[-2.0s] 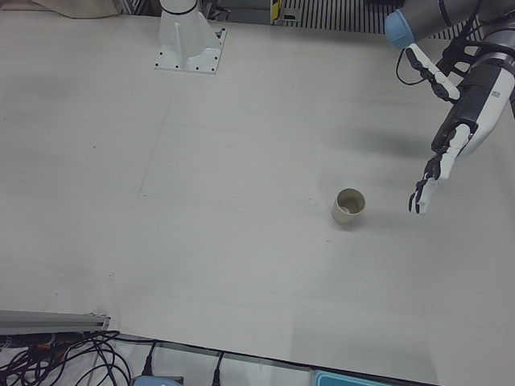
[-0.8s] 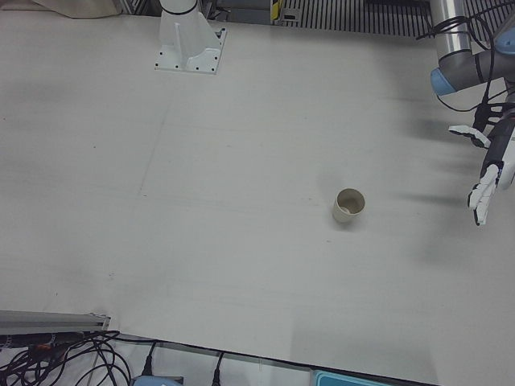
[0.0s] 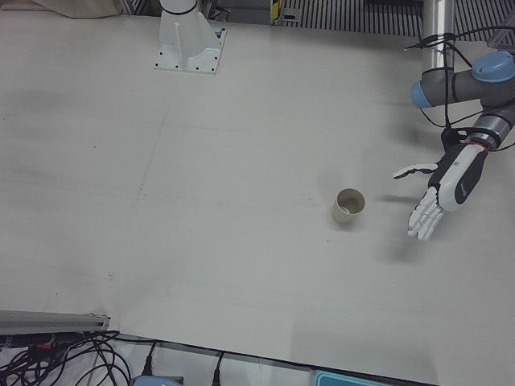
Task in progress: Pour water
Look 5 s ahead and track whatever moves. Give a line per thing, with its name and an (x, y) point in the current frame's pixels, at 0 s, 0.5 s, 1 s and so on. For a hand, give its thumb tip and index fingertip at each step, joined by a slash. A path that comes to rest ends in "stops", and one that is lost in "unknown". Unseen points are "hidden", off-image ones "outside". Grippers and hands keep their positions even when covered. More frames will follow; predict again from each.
beige cup: (348, 205) (348, 205) (348, 205) (348, 205) (348, 204) (351, 202) (355, 201) (359, 202) (364, 201) (370, 200) (374, 199)
right robot hand: (394, 176)/(410, 233) (378, 171)/(389, 232) (364, 174)/(371, 235) (350, 180)/(355, 238) (338, 184)/(341, 238) (339, 185)/(339, 219) (345, 185)/(341, 213) (353, 186)/(345, 213) (358, 185)/(350, 212) (362, 184)/(355, 211) (365, 184)/(359, 210)

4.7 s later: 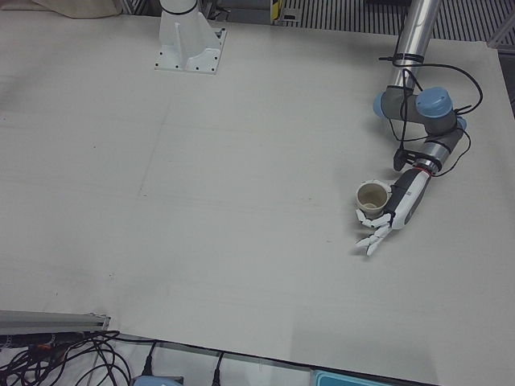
beige cup: (372, 199) (375, 199) (378, 198) (370, 197) (330, 193) (272, 188) (216, 178) (162, 167) (113, 156) (139, 156) (171, 158)
right robot hand: (364, 184)/(357, 211) (366, 184)/(361, 210) (368, 183)/(363, 209) (360, 181)/(355, 208) (324, 176)/(314, 204) (271, 171)/(256, 199) (219, 161)/(200, 190) (167, 150)/(145, 179) (121, 140)/(97, 169) (146, 139)/(122, 167) (176, 140)/(154, 167)

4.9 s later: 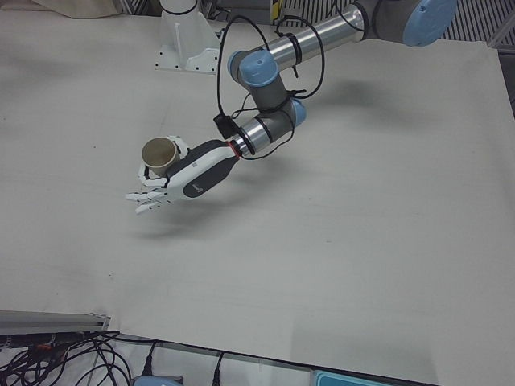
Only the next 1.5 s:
beige cup: (161, 156) (225, 166) (289, 177) (346, 186)
right robot hand: (167, 138)/(143, 165) (226, 149)/(208, 176) (285, 160)/(272, 187) (337, 170)/(329, 196)

